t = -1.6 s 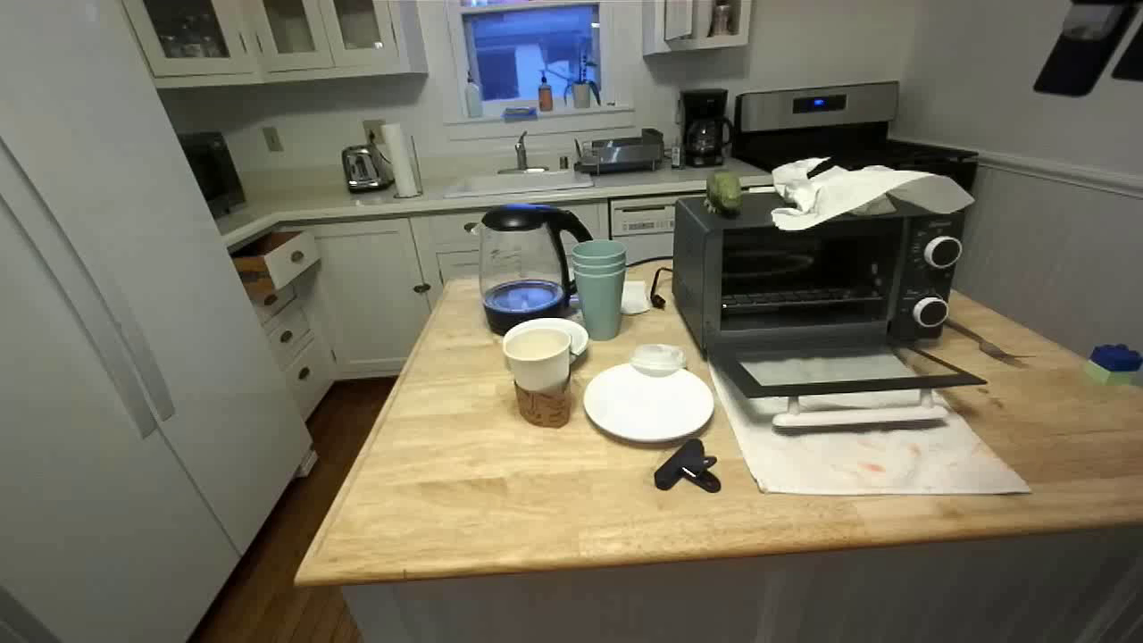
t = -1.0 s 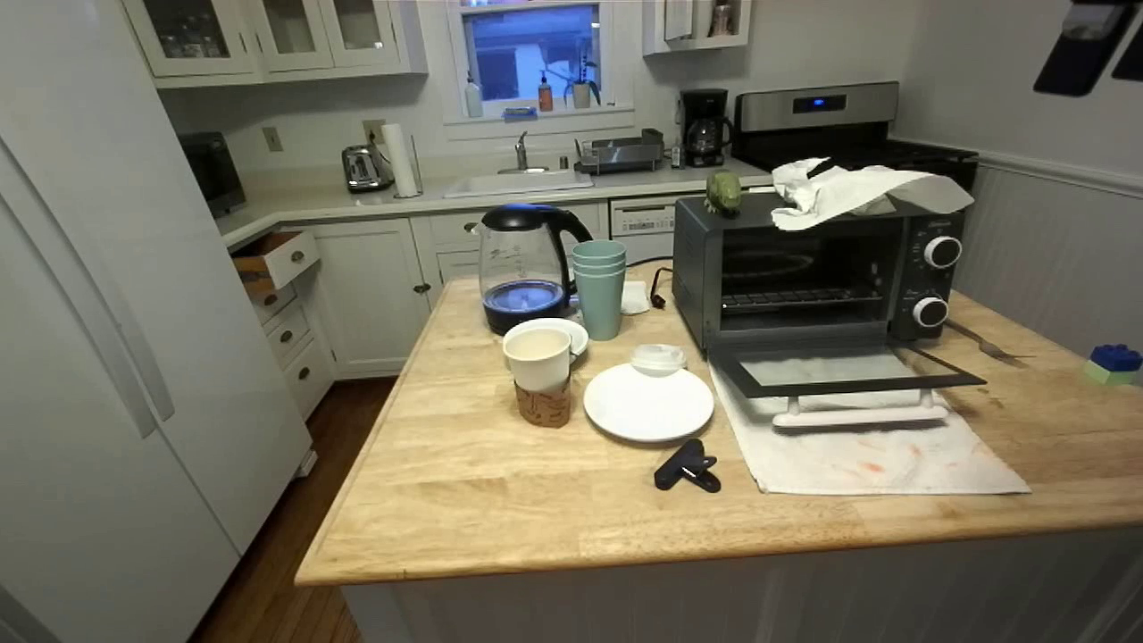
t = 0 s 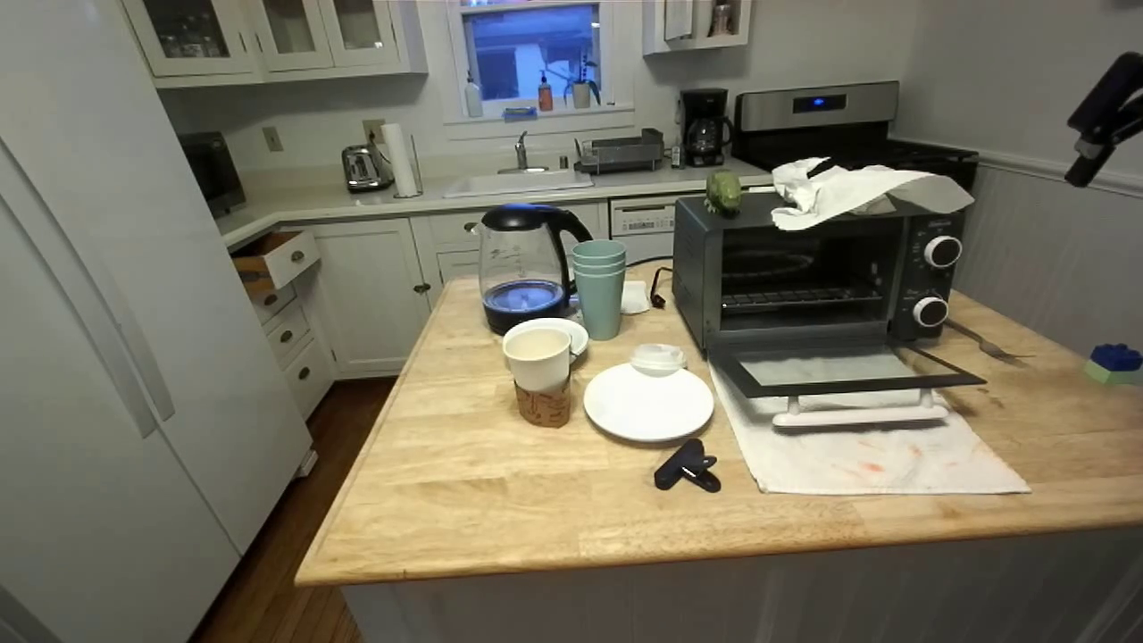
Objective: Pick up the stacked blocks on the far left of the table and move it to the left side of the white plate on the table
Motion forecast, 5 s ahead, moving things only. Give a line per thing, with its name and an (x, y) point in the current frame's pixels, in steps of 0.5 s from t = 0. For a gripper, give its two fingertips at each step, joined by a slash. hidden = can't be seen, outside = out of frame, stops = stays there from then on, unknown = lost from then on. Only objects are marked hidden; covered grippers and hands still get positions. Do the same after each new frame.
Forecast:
stacked blue and green blocks: (1113, 364) (1113, 364) (1113, 364) (1113, 364) (1113, 364) (1113, 364) (1113, 364) (1114, 364) (1124, 360) (1136, 354) hidden
gripper: outside/(1076, 184) outside outside outside/(1133, 278) outside/(1122, 326) outside/(1103, 350) outside/(1081, 354) outside/(1085, 354) (1141, 361)/(1108, 361) outside/(1138, 324) outside

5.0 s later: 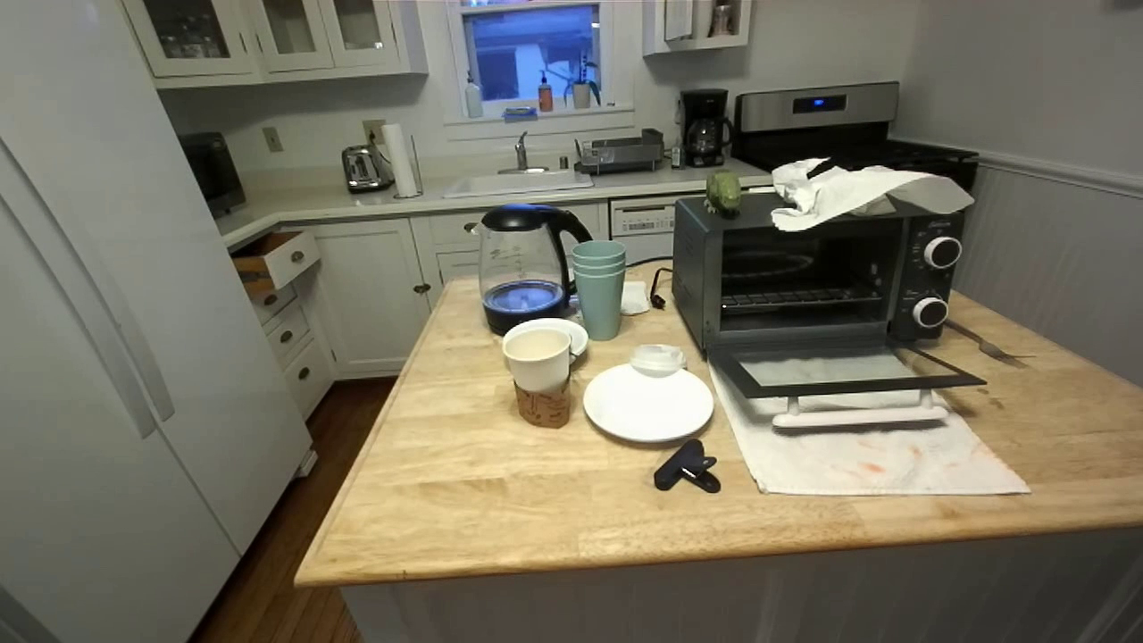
stacked blue and green blocks: hidden hidden (1118, 163) (1084, 160) (999, 170) (886, 226) (813, 276) (768, 302) (722, 327) (635, 384) (579, 407)
gripper: outside outside outside/(1131, 160) outside/(1127, 159) (1007, 151)/(999, 161) (888, 209)/(891, 228) (820, 263)/(825, 285) (818, 263)/(823, 286) (730, 303)/(737, 329) (635, 365)/(640, 390) (582, 392)/(583, 417)

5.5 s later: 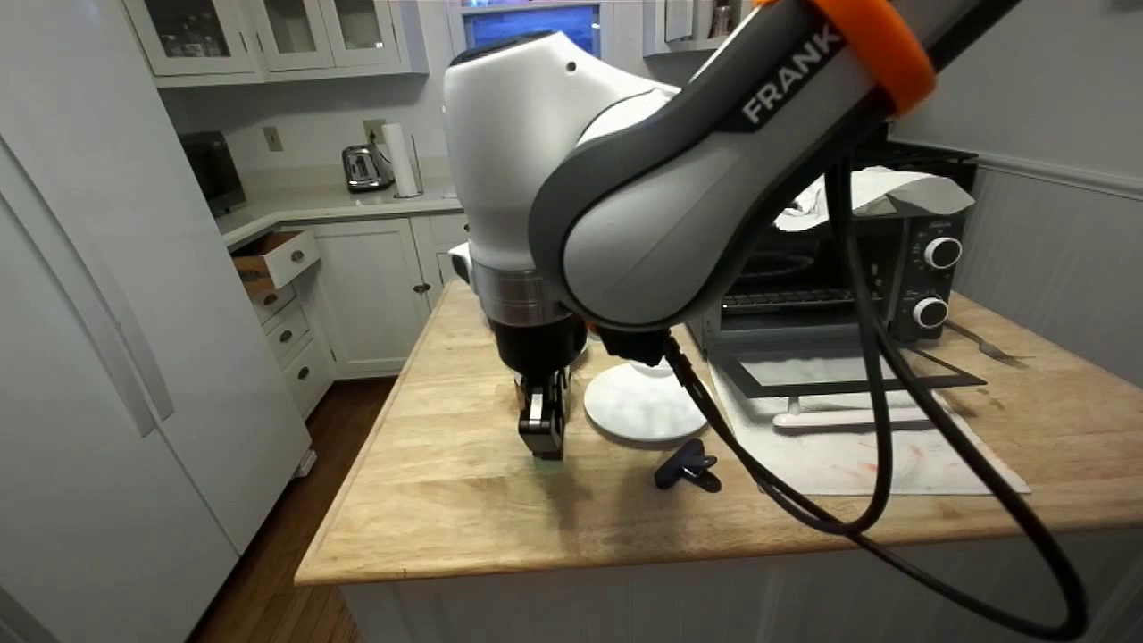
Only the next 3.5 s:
stacked blue and green blocks: (546, 446) (544, 457) (546, 460) (551, 445) (565, 445) (577, 455) stops
gripper: (554, 427)/(551, 453) (547, 439)/(542, 465) (552, 443)/(545, 476) (551, 420)/(534, 482) (575, 420)/(556, 479) (577, 416)/(557, 473) (621, 347)/(605, 393) (744, 305)/(748, 353)

